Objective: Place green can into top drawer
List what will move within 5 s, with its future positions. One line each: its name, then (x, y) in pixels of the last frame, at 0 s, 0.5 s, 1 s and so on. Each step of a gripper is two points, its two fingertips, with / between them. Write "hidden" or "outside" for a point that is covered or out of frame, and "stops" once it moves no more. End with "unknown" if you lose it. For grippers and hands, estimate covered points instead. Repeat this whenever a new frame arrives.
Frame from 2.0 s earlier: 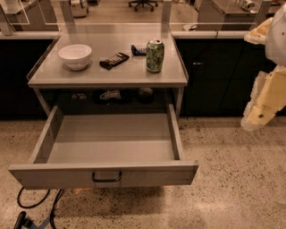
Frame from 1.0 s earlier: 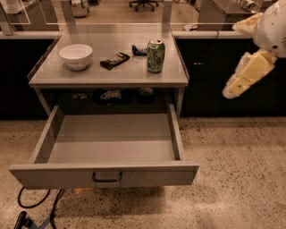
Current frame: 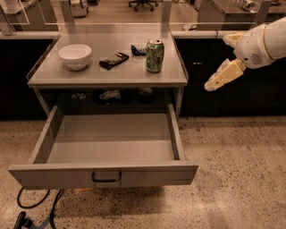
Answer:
robot gripper with yellow fingers: (207, 87)/(224, 38) (202, 79)/(220, 36) (197, 71)/(216, 34) (190, 64)/(209, 32) (180, 61)/(198, 30) (170, 58)/(187, 28) (162, 60)/(181, 31) (155, 68)/(173, 38) (152, 67)/(172, 37) (151, 68)/(169, 39) (149, 67)/(162, 43)

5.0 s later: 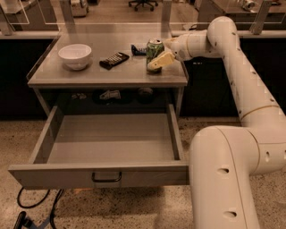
green can: (155, 56) (156, 53) (156, 52) (167, 35) (178, 19) (187, 6) (184, 12) (178, 34) (173, 56) (165, 78) (152, 99)
robot gripper with yellow fingers: (149, 67)/(162, 43) (151, 61)/(158, 46) (151, 60)/(159, 46) (161, 45)/(170, 29) (171, 30)/(181, 12) (178, 16)/(189, 2) (175, 23)/(185, 6) (170, 45)/(180, 29) (165, 67)/(175, 51) (157, 88)/(168, 73) (144, 110)/(154, 95)

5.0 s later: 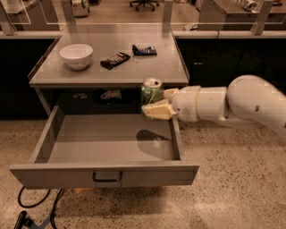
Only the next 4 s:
green can: (152, 99) (136, 114) (135, 115) (123, 118) (113, 118) (109, 114) (108, 108) stops
robot gripper with yellow fingers: (144, 110)/(154, 95) (129, 126)/(139, 110) (127, 127)/(137, 111) (117, 128)/(125, 113) (108, 127)/(116, 112) (105, 123)/(112, 109) (104, 116)/(112, 103) stops

